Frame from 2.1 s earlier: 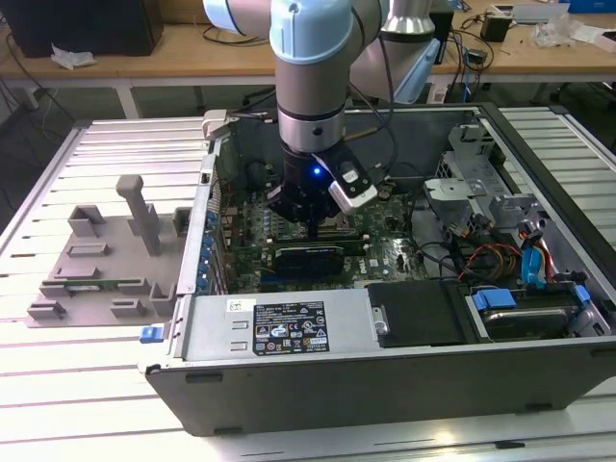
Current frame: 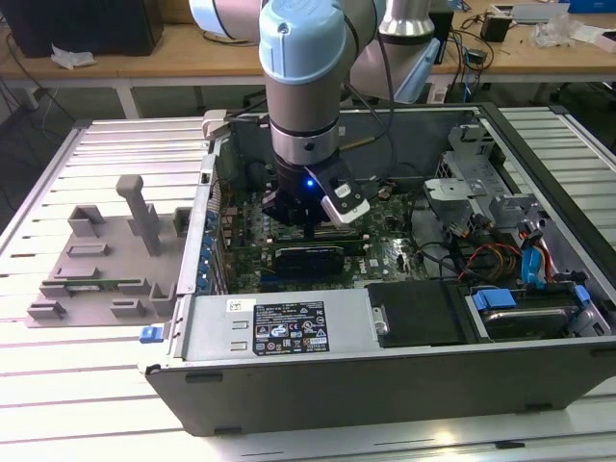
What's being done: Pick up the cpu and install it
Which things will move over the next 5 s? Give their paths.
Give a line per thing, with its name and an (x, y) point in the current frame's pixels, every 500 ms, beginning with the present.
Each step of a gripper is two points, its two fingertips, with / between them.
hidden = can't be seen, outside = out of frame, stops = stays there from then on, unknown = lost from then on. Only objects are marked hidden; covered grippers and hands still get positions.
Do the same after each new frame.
gripper: (309, 236)/(309, 236) (309, 235)/(309, 235) (305, 235)/(304, 235) (300, 233)/(300, 233) (300, 231)/(300, 231) (301, 234)/(300, 234) (301, 235)/(301, 235) (301, 233)/(301, 233) (302, 234)/(302, 234) (298, 232)/(298, 232) (293, 232)/(293, 232)

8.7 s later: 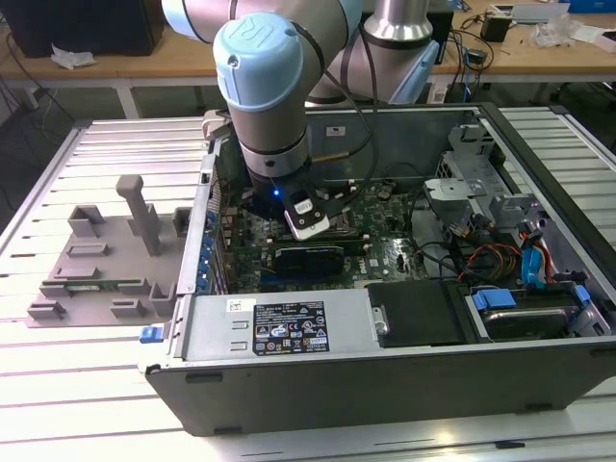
gripper: (292, 229)/(292, 229) (292, 230)/(292, 230) (292, 230)/(292, 230) (292, 229)/(292, 229) (292, 229)/(292, 229) (292, 229)/(292, 229) (292, 220)/(292, 220) (297, 223)/(297, 223) (313, 222)/(312, 222) (325, 221)/(324, 220) (325, 213)/(325, 213)

